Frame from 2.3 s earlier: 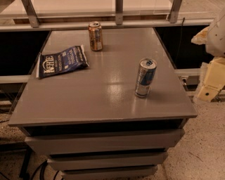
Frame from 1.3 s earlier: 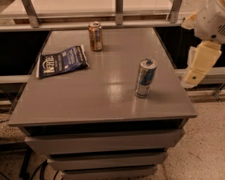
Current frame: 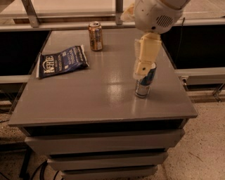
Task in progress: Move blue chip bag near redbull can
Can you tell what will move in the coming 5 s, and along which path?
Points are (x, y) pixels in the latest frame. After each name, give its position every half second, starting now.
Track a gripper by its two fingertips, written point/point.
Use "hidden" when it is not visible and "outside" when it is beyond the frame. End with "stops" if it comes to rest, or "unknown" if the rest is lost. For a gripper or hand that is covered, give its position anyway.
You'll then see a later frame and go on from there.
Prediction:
robot gripper: (139, 78)/(121, 18) (133, 76)/(117, 18) (127, 75)/(113, 17) (120, 72)/(108, 17) (111, 70)/(103, 18) (102, 69)/(97, 21) (95, 68)/(91, 23) (91, 67)/(88, 24) (94, 66)/(88, 22) (96, 67)/(81, 25) (98, 69)/(73, 28)

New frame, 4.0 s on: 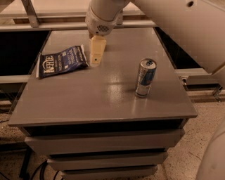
robot gripper: (94, 66)/(88, 22) (96, 67)/(81, 25) (98, 69)/(73, 28) (100, 70)/(67, 31) (99, 72)/(64, 37) (99, 73)/(63, 41) (101, 74)/(64, 44) (100, 76)/(65, 47) (100, 77)/(65, 49) (101, 77)/(66, 50) (102, 78)/(68, 53)

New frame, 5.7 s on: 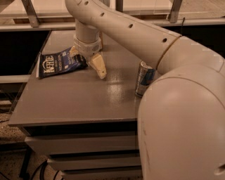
blue Kettle chip bag: (63, 62) (63, 61) (63, 60) (64, 59) (66, 60) (69, 61) (72, 62) (79, 60) (88, 59) (96, 60) (103, 60)
robot gripper: (103, 78)/(71, 56) (96, 74)/(73, 57) (90, 70)/(75, 59) (86, 67)/(78, 60) (88, 66)/(80, 60) (89, 64)/(83, 59) (93, 61)/(87, 56) (99, 58)/(93, 54) (108, 58)/(102, 53) (116, 58)/(110, 54) (124, 59)/(118, 54)

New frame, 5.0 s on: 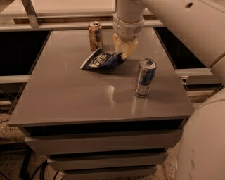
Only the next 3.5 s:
blue Kettle chip bag: (103, 60) (108, 62) (109, 63) (112, 67) (116, 71) (119, 73) (120, 73) (122, 74)
Red Bull can: (146, 78) (146, 78) (146, 78) (146, 78) (147, 79) (149, 80) stops
robot gripper: (124, 59)/(118, 54) (129, 61)/(124, 57) (130, 62)/(124, 57) (135, 67)/(129, 62) (140, 71)/(133, 66) (144, 75)/(137, 70) (145, 76)/(139, 71) (146, 77)/(140, 72)

